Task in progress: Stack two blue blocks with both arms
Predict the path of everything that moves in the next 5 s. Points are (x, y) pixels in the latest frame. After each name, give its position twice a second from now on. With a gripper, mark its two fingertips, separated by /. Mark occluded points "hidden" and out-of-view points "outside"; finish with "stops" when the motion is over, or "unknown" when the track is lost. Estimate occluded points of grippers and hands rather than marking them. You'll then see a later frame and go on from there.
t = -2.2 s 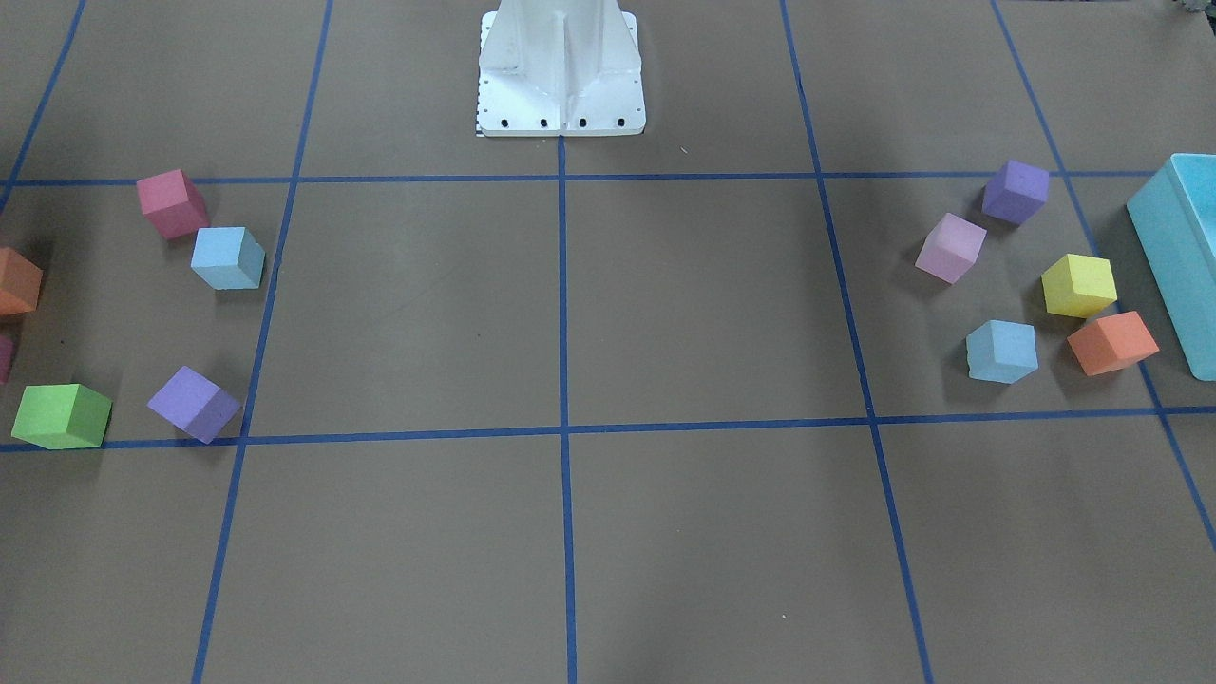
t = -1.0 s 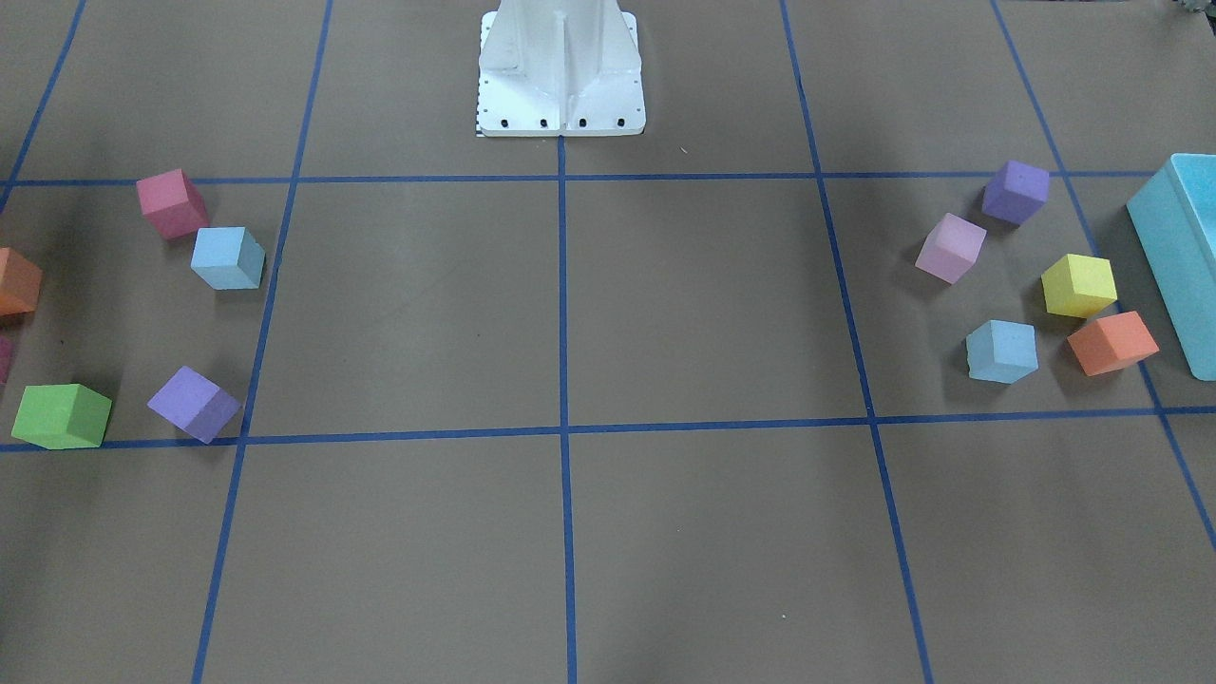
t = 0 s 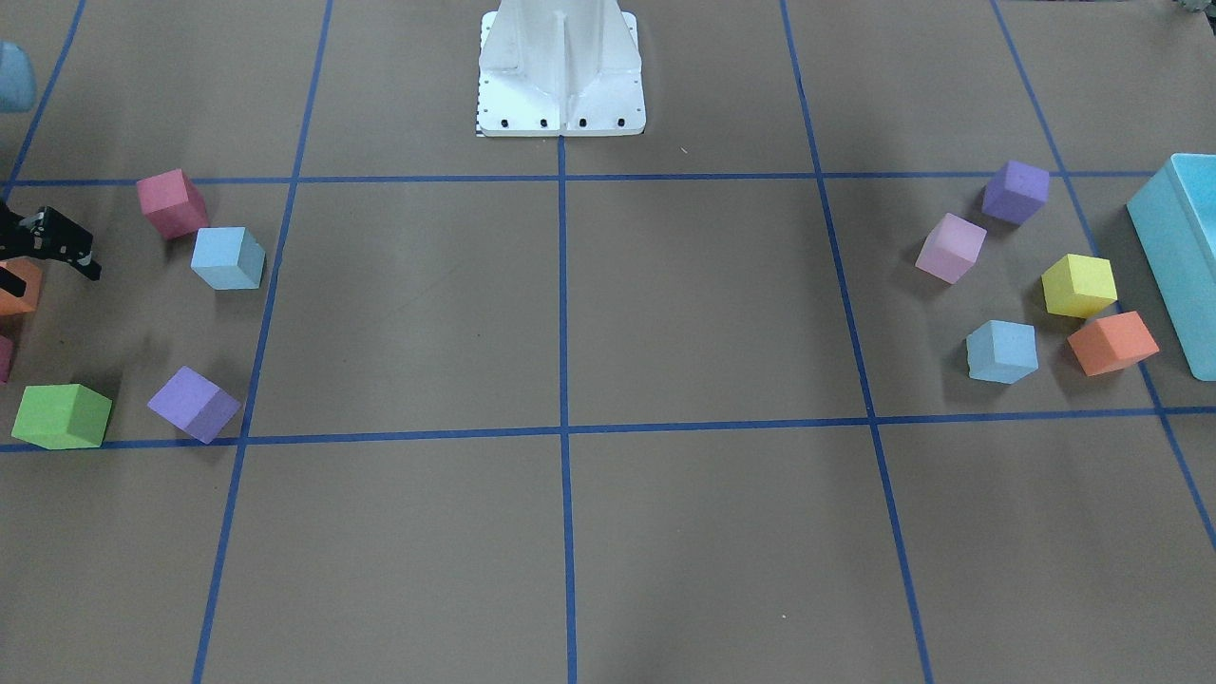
light blue block: (228, 258) (248, 253) (262, 249) (261, 250) (261, 250) (260, 251) (260, 251) (260, 251) (264, 252) (269, 253) (330, 254)
robot's right gripper: (103, 272)/(34, 286) (207, 265)/(144, 274) (214, 243)/(153, 255) (215, 254)/(153, 266) (274, 277)/(208, 284) (272, 265)/(206, 270) (282, 251)/(217, 255) (296, 246)/(232, 249) (297, 248)/(235, 251) (292, 253)/(251, 255) (327, 254)/(287, 258)

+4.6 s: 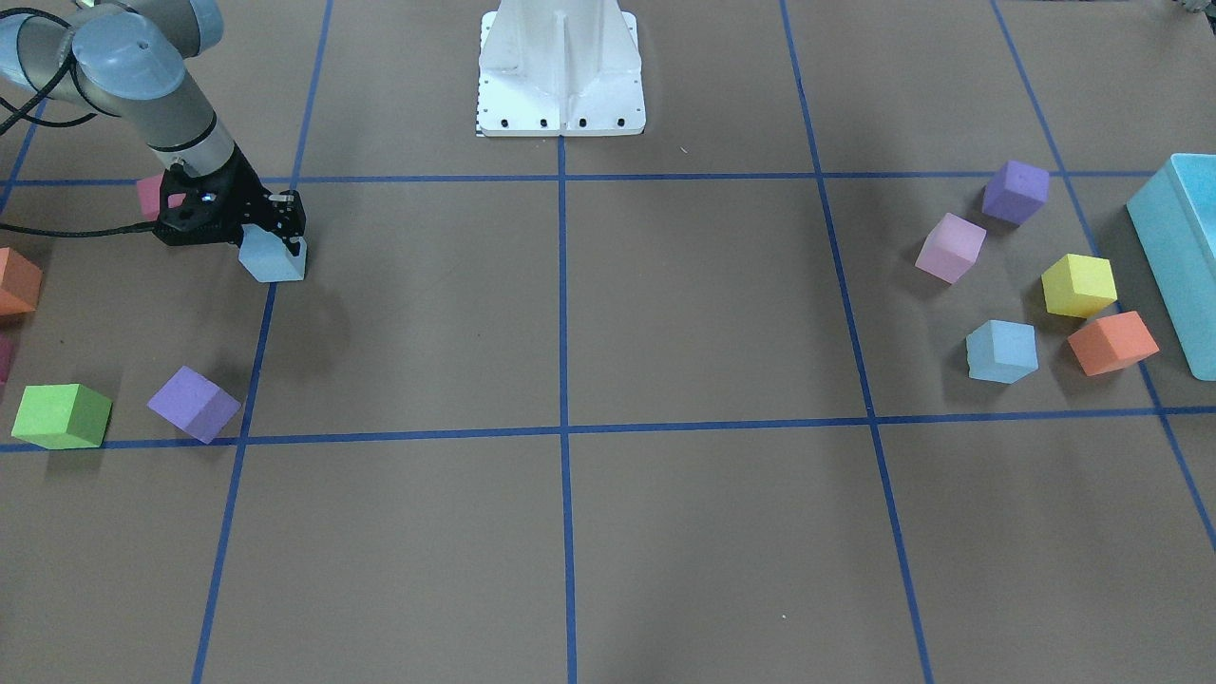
light blue block: (272, 253) (349, 254) (419, 261) (478, 279) (536, 298) (551, 306) (557, 310) stops
robot's left gripper: outside outside outside outside outside outside outside outside outside/(1167, 293) (1144, 349)/(1074, 334) (1096, 374)/(1031, 361)
robot's right gripper: (295, 252)/(255, 255) (350, 256)/(309, 260) (448, 256)/(405, 257) (521, 273)/(479, 272) (561, 296)/(520, 296) (577, 312)/(537, 313) (583, 309)/(533, 310) (582, 314)/(517, 317) (488, 343)/(415, 354) (223, 369)/(133, 384) outside

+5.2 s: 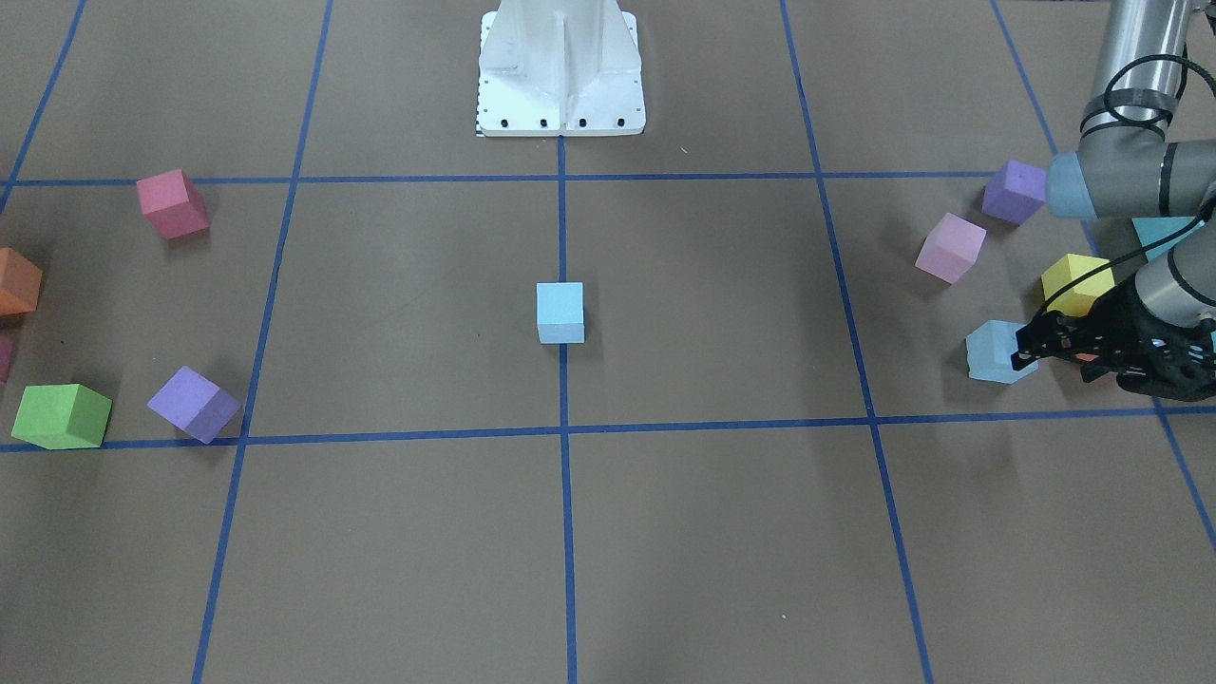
light blue block: (1001, 352) (1001, 352) (999, 352) (995, 353) (992, 353) (953, 343) (891, 328) (737, 293) (622, 273) (559, 272) hidden
robot's left gripper: (1083, 375)/(1018, 364) (1044, 373)/(981, 363) (1031, 371)/(969, 361) (1020, 371)/(965, 364) (1007, 373)/(968, 368) (974, 369)/(937, 363) (908, 351)/(867, 349) (718, 303)/(678, 307) (591, 276)/(551, 282) (562, 286)/(521, 290) (572, 297)/(532, 299)

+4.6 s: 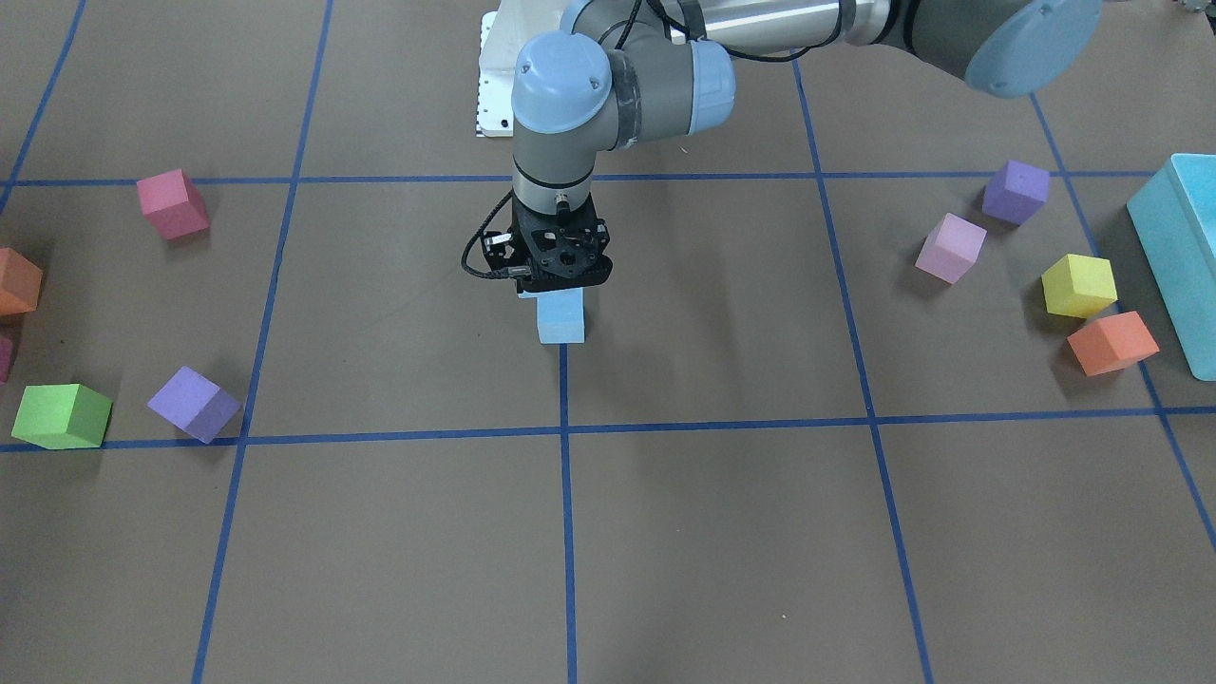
robot's left gripper: (563, 288)/(522, 291) (576, 300)/(536, 302) (582, 308)/(542, 309) (582, 310)/(542, 312) (588, 308)/(536, 311) (609, 303)/(536, 305) (846, 363)/(762, 354) (1149, 373)/(1060, 349) outside/(1193, 328) outside outside

